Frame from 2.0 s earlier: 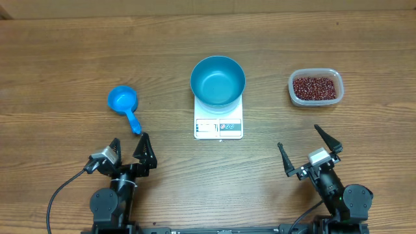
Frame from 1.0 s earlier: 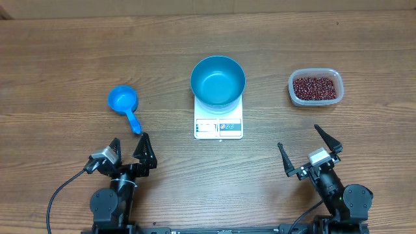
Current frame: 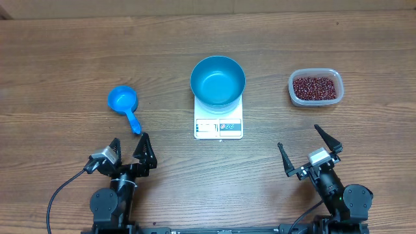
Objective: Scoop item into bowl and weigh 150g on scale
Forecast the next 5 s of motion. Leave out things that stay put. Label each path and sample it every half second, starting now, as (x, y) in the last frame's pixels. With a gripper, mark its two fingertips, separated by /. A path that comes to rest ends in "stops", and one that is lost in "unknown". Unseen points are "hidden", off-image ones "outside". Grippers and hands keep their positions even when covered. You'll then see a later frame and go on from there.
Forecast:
robot's left gripper: (119, 139)/(145, 134) (119, 139)/(145, 134) (124, 138)/(151, 136) (105, 140)/(140, 138) (80, 138)/(121, 127) (83, 128)/(122, 116) (95, 118)/(127, 100) (106, 119)/(134, 102) (117, 124)/(139, 108) (123, 119)/(138, 108) (127, 117)/(135, 111)

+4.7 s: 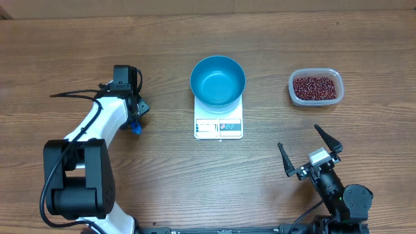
blue measuring scoop: (124, 107) (125, 100) (125, 93) (125, 91) (130, 81) (158, 65) (201, 69) (226, 79) (235, 82) (237, 81) (239, 81)
robot's left gripper: (124, 119)/(137, 109) (128, 116)/(134, 111) (126, 103)/(130, 100) (127, 105)/(130, 102) (128, 100)/(131, 98) (161, 69)/(164, 67) (207, 77)/(211, 75) (228, 88)/(231, 86) (238, 95)/(242, 92) (240, 91)/(243, 89) (240, 91)/(244, 88)
robot's right gripper: (281, 143)/(314, 126) (281, 143)/(314, 126) (281, 143)/(314, 126) (281, 143)/(314, 126) (281, 143)/(314, 126) (281, 143)/(314, 126) (273, 150)/(305, 127) (277, 150)/(287, 138) (285, 142)/(282, 143) (275, 122)/(278, 130) (247, 103)/(256, 109)

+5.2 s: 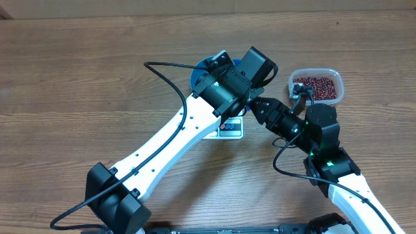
blue measuring scoop: (240, 81) (237, 77) (237, 77) (239, 79) (244, 84) (249, 88) (252, 91) (257, 92) (262, 91) (280, 87) (307, 80)
robot's left gripper: (240, 90)/(244, 88) (238, 88)/(241, 85) (237, 88)/(241, 86) (227, 97)/(256, 77) (194, 63)/(239, 69) (163, 68)/(205, 80) (150, 88)/(192, 102) (144, 113)/(184, 127) (161, 119)/(174, 123) (201, 129)/(202, 129) (220, 127)/(220, 127)
robot's right gripper: (249, 99)/(257, 105) (242, 96)/(248, 101) (242, 97)/(243, 97) (243, 98)/(243, 98) (260, 101)/(260, 101) (264, 110)/(264, 110) (263, 111)/(263, 111) (269, 112)/(269, 112) (272, 113)/(272, 113) (291, 105)/(291, 105) (316, 103)/(316, 103)

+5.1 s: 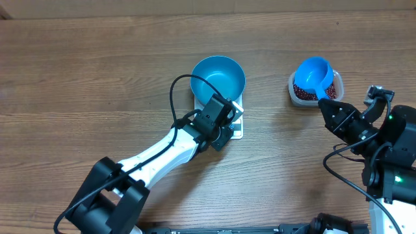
blue measuring scoop: (315, 79) (314, 80) (313, 82) (312, 83) (312, 83) (312, 83) (312, 83) (311, 85) stops
robot's left gripper: (221, 128)/(221, 128) (224, 128)/(224, 128) (223, 125)/(223, 125) (223, 126)/(223, 126) (223, 125)/(223, 125) (223, 125)/(224, 125) (211, 126)/(211, 126) (197, 135)/(197, 135) (193, 135)/(196, 136) (174, 121)/(208, 131) (173, 121)/(208, 131)

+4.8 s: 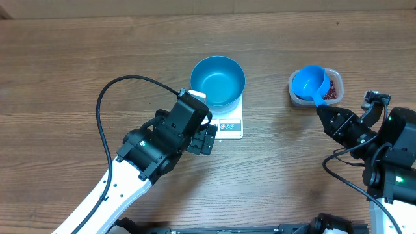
blue measuring scoop: (311, 86) (311, 86) (309, 91) (307, 94) (305, 97) (327, 92) (341, 77) (346, 68) (348, 64) hidden hidden
robot's right gripper: (319, 109)/(319, 109) (319, 109)/(319, 109) (318, 113)/(318, 113) (316, 115)/(316, 115) (314, 119)/(314, 119) (323, 120)/(323, 121) (350, 97)/(350, 97) (336, 79)/(336, 79) (342, 78)/(342, 78) (334, 81)/(334, 81) (320, 88)/(320, 88)

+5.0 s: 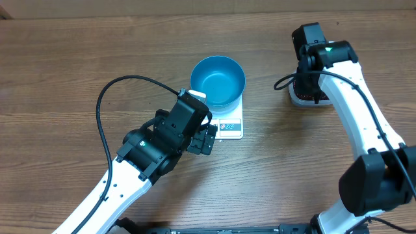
robot's right gripper: (320, 88)/(320, 88) (323, 90)/(323, 90) (320, 89)/(320, 89) (312, 94)/(312, 94) (308, 98)/(308, 98) (308, 99)/(308, 99) (311, 101)/(311, 101) (308, 98)/(308, 98) (313, 95)/(313, 95) stops

